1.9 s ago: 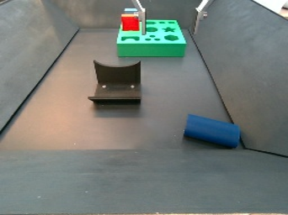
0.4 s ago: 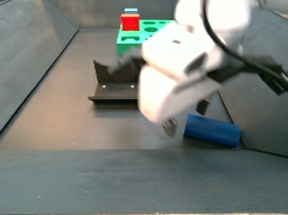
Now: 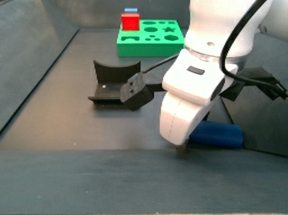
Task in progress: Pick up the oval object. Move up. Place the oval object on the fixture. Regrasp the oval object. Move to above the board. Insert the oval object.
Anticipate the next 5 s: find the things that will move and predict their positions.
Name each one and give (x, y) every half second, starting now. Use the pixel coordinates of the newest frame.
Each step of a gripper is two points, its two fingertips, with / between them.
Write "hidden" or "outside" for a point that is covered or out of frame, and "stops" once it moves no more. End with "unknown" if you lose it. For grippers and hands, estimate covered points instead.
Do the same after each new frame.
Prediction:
blue oval peg: (215, 134) (215, 134) (215, 134) (215, 132) (214, 129) (217, 124) (224, 113) (232, 92) (243, 66) (223, 43) (183, 27)
gripper: (182, 146)/(200, 123) (186, 146)/(199, 121) (194, 147)/(205, 121) (199, 138)/(203, 126) (198, 135)/(203, 124) (201, 135)/(206, 124) (205, 121)/(210, 109) (210, 101)/(216, 90) (220, 76)/(226, 65) (197, 49)/(207, 42) (165, 33)/(179, 31)

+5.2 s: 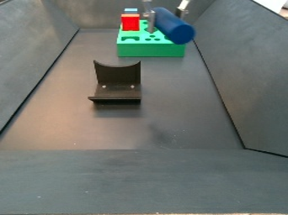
blue oval peg: (172, 25) (149, 25) (129, 20) (121, 21) (115, 27) (117, 53) (117, 74) (116, 75) stops
gripper: (156, 31)/(171, 29) (138, 29)/(155, 30) (120, 23)/(137, 24) (106, 20)/(124, 21) (107, 19)/(124, 20) (109, 47)/(124, 46) (109, 72)/(124, 71) (100, 71)/(131, 70) (95, 46)/(130, 46) (93, 23)/(129, 22) (95, 6)/(132, 4)

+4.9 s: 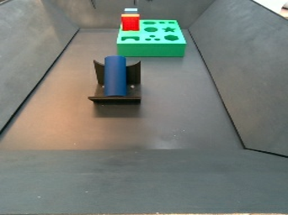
blue oval peg: (115, 76) (115, 76) (115, 76) (115, 76) (115, 76) (115, 76) (115, 76) (115, 76) (115, 76) (114, 67) (113, 56)
gripper: (95, 5)/(132, 3) (94, 8)/(132, 5) (94, 10)/(132, 6) (94, 8)/(133, 6) (94, 6)/(135, 5) (93, 6)/(134, 3) (100, 31)/(137, 28) (102, 56)/(137, 53) (103, 72)/(135, 70) (102, 73)/(134, 71) (108, 60)/(123, 59)

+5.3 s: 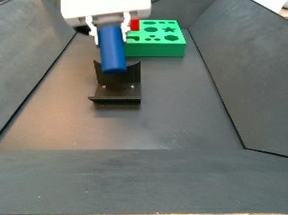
blue oval peg: (112, 49) (105, 18) (107, 7) (108, 0) hidden hidden hidden hidden hidden (154, 2) (152, 7)
gripper: (105, 45)/(121, 44) (97, 16)/(115, 14) outside outside outside outside outside outside outside outside (145, 2)/(154, 2)

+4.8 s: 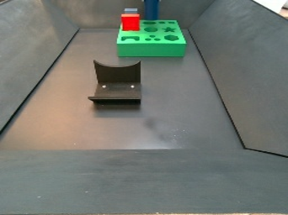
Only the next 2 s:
blue oval peg: (152, 5) (152, 9) (151, 10) stops
gripper: outside (146, 3)/(156, 3) (146, 4)/(155, 4) (142, 5)/(152, 5) (143, 6)/(153, 5)

